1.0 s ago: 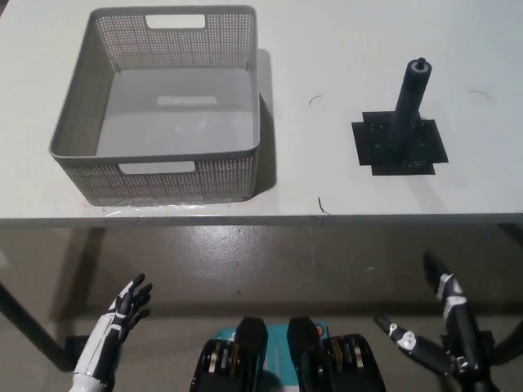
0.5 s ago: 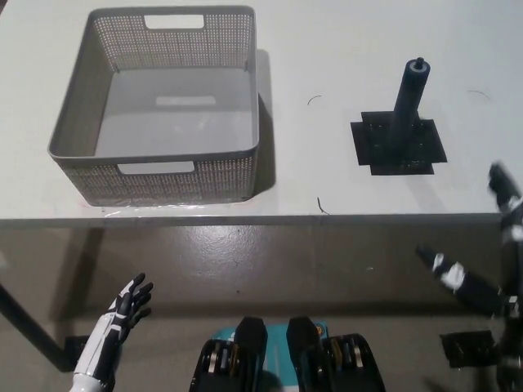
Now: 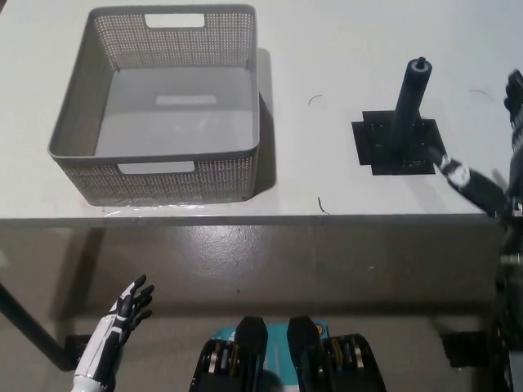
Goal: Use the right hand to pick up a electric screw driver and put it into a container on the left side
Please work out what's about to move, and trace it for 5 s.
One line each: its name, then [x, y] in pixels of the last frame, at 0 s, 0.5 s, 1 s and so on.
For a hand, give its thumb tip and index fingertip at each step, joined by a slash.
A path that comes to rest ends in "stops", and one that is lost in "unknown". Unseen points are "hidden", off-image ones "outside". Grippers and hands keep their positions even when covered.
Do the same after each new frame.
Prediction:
black electric screwdriver: [409, 104] [409, 104] [409, 104] [409, 104] [409, 104] [412, 103] [422, 100] [414, 95] [385, 65] [303, 35] [251, 42]
left hand: [129, 296]/[145, 276] [129, 296]/[145, 276] [130, 296]/[145, 276] [131, 296]/[146, 276] [132, 296]/[148, 275] [132, 292]/[149, 270] [132, 282]/[149, 259] [131, 283]/[148, 259] [131, 284]/[148, 261] [132, 286]/[148, 261] [142, 286]/[159, 261]
right hand: [430, 149]/[516, 71] [428, 103]/[506, 43] [416, 102]/[480, 55] [395, 99]/[455, 59] [376, 94]/[430, 58] [373, 69]/[415, 46] [399, 56]/[400, 46] [395, 49]/[393, 40] [363, 12]/[364, 2] [275, 0]/[278, 0] [212, 0]/[214, 0]

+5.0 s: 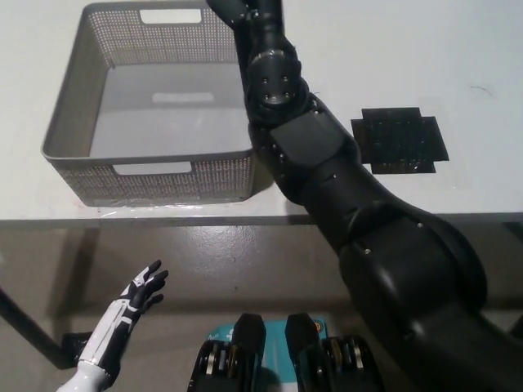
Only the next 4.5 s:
black electric screwdriver: [251, 42] [230, 36] [217, 51] [236, 103] [241, 108] [220, 112] [164, 114] [125, 117] [107, 119] [108, 121]
left hand: [142, 286]/[159, 261] [149, 287]/[166, 263] [153, 285]/[171, 261] [168, 282]/[186, 259] [178, 277]/[195, 254] [183, 277]/[199, 254] [186, 278]/[202, 256] [184, 290]/[198, 269] [178, 310]/[191, 290] [164, 319]/[178, 297]
right hand: [212, 0]/[214, 0] [192, 0]/[193, 0] [175, 0]/[175, 0] [208, 53]/[201, 39] [221, 47]/[234, 27] [204, 35]/[253, 7] [230, 5]/[294, 0] [330, 64]/[400, 33] [420, 240]/[489, 180] [410, 314]/[460, 269]

